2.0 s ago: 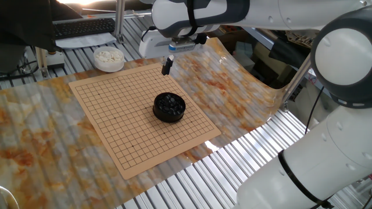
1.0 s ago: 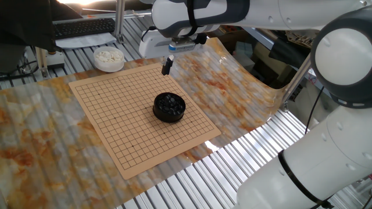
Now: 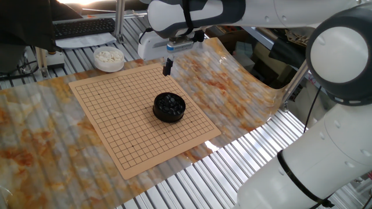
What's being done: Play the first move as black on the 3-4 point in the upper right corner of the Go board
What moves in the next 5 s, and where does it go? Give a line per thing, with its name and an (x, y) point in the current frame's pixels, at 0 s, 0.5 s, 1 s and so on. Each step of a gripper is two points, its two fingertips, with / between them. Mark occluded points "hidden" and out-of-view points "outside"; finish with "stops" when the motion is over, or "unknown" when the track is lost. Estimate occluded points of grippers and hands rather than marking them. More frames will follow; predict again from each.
gripper: (166, 74)/(166, 74) (166, 75)/(166, 75) (166, 75)/(166, 75) (166, 75)/(166, 75) (166, 75)/(166, 75) (167, 78)/(167, 78) (170, 84)/(170, 84) (170, 89)/(170, 89) (170, 90)/(170, 90) (170, 91)/(170, 91) (172, 94)/(172, 94)

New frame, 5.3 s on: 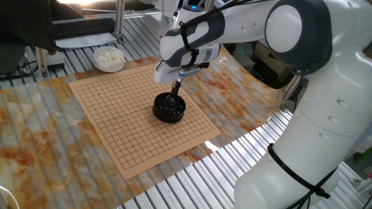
gripper: (174, 94)/(174, 94) (174, 95)/(174, 95) (174, 95)/(174, 95) (174, 95)/(174, 95) (174, 96)/(174, 96) (174, 96)/(174, 96) (174, 96)/(174, 96) (174, 96)/(174, 96) (179, 95)/(161, 101) (175, 102)/(158, 107) (175, 103)/(158, 109)

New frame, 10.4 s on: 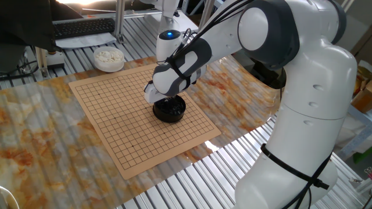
gripper: (178, 103)/(161, 111) (170, 107)/(170, 108) (170, 108)/(170, 108) (173, 103)/(172, 103) (173, 104)/(172, 104) (171, 103)/(171, 103) stops

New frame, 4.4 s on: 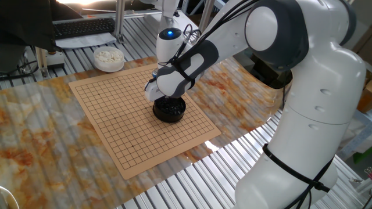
gripper: (170, 102)/(170, 102) (170, 102)/(170, 102) (170, 102)/(170, 102) (170, 102)/(170, 102) (178, 100)/(161, 109) (178, 100)/(161, 109) (178, 100)/(161, 109) (179, 98)/(162, 107) stops

